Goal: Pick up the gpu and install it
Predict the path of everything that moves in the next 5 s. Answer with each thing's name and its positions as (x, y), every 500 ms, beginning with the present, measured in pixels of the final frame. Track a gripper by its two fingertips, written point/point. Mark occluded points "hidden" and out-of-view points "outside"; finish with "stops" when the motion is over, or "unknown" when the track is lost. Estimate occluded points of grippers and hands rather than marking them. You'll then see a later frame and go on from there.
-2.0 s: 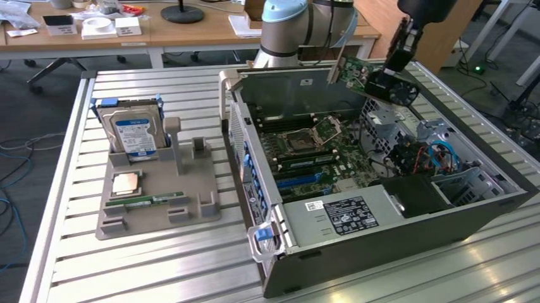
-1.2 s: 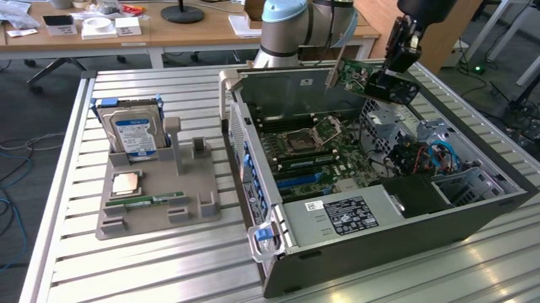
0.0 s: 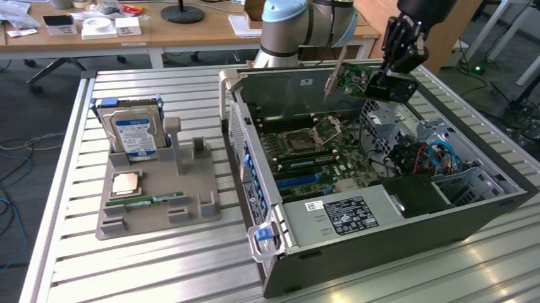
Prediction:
black robot gripper: (386, 75)/(385, 71) (386, 76)/(384, 71) (386, 76)/(384, 72) (386, 77)/(383, 72) (386, 77)/(383, 72) (386, 77)/(383, 73) (386, 78)/(382, 74) (386, 78)/(382, 74) (386, 79)/(381, 75) (383, 80)/(379, 76) (380, 81)/(376, 77)

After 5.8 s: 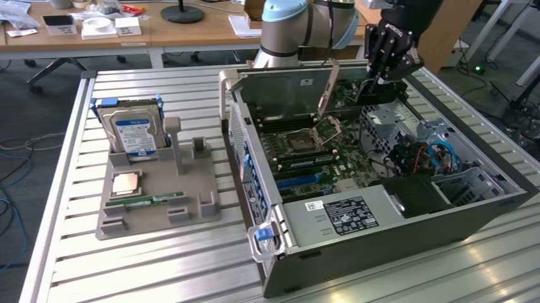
graphics card with metal bracket: (361, 93) (358, 94) (355, 96) (351, 98) (350, 99) (350, 100) (351, 102) (351, 103) (351, 105) (350, 106) (348, 110)
black robot gripper: (375, 83)/(371, 79) (372, 85)/(368, 81) (370, 87)/(365, 83) (367, 89)/(362, 84) (365, 90)/(361, 86) (365, 91)/(360, 87) (366, 93)/(362, 89) (366, 94)/(362, 90) (366, 95)/(361, 91) (365, 97)/(360, 93) (363, 101)/(358, 96)

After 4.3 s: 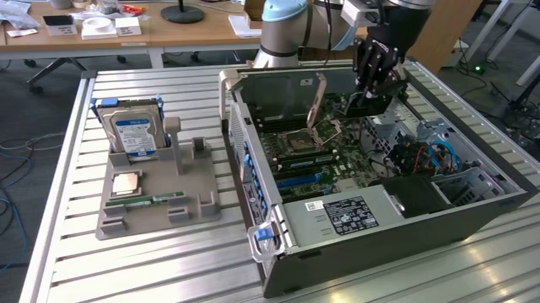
graphics card with metal bracket: (351, 105) (349, 108) (347, 112) (346, 115) (344, 117) (344, 119) (344, 120) (343, 121) (341, 124) (338, 126) (335, 128)
black robot gripper: (365, 96)/(361, 92) (363, 99)/(359, 95) (361, 103)/(357, 99) (360, 106)/(356, 101) (359, 108)/(354, 104) (359, 109)/(354, 105) (358, 111)/(354, 106) (357, 113)/(353, 109) (354, 116)/(350, 111) (352, 118)/(348, 114) (350, 120)/(346, 116)

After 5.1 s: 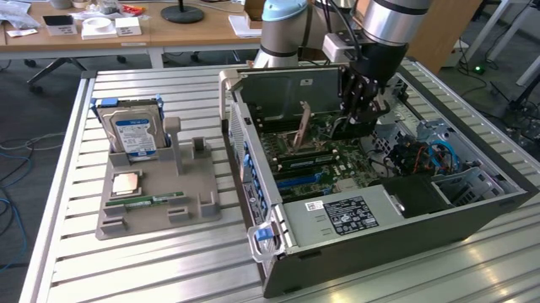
graphics card with metal bracket: (335, 129) (334, 130) (332, 130) (331, 132) (328, 135) (327, 136) (326, 138) stops
black robot gripper: (349, 120)/(345, 116) (348, 121)/(344, 117) (347, 122)/(343, 118) (346, 123)/(341, 119) (343, 127)/(338, 123) (342, 128)/(337, 124) (340, 130)/(336, 126) stops

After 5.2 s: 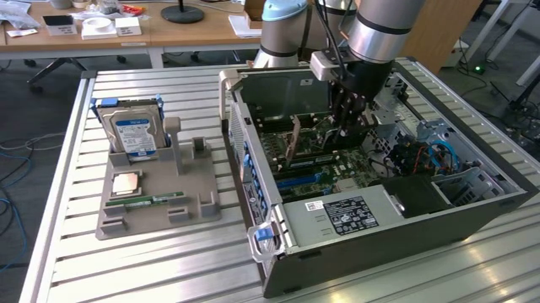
graphics card with metal bracket: (325, 140) (324, 141) (323, 142) (322, 144) (321, 145) (320, 146) (319, 147) (318, 149) stops
black robot gripper: (339, 132)/(335, 128) (338, 134)/(334, 130) (337, 135)/(333, 130) (336, 136)/(332, 132) (335, 137)/(331, 133) (334, 138)/(330, 134) (333, 140)/(329, 135) (332, 141)/(328, 137) stops

